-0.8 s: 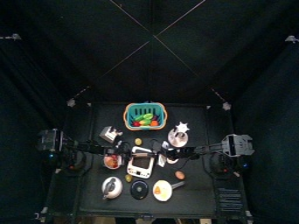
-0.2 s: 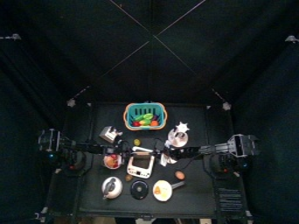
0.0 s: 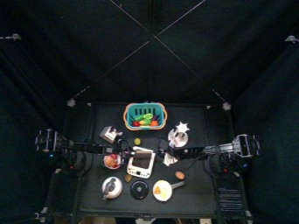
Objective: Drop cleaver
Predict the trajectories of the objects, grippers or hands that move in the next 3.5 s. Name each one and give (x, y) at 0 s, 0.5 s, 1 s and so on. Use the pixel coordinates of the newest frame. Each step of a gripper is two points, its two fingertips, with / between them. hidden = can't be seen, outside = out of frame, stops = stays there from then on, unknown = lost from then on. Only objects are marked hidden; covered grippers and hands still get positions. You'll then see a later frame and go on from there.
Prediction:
toy cleaver: (147, 152) (157, 147) (158, 150) stops
yellow lemon half: (128, 178) (121, 177) (124, 180) stops
left gripper: (134, 154)/(134, 152) (133, 155)/(132, 150) (130, 153)/(129, 149) (132, 152)/(131, 147) (136, 150)/(136, 147) (139, 150)/(138, 147) (137, 149)/(137, 146) (135, 149)/(135, 145)
right gripper: (155, 154)/(155, 152) (162, 150)/(163, 148) (162, 155)/(165, 146) (161, 155)/(164, 146) (161, 155)/(164, 147) (161, 154)/(164, 148) (162, 152)/(163, 148) (162, 151)/(163, 148)

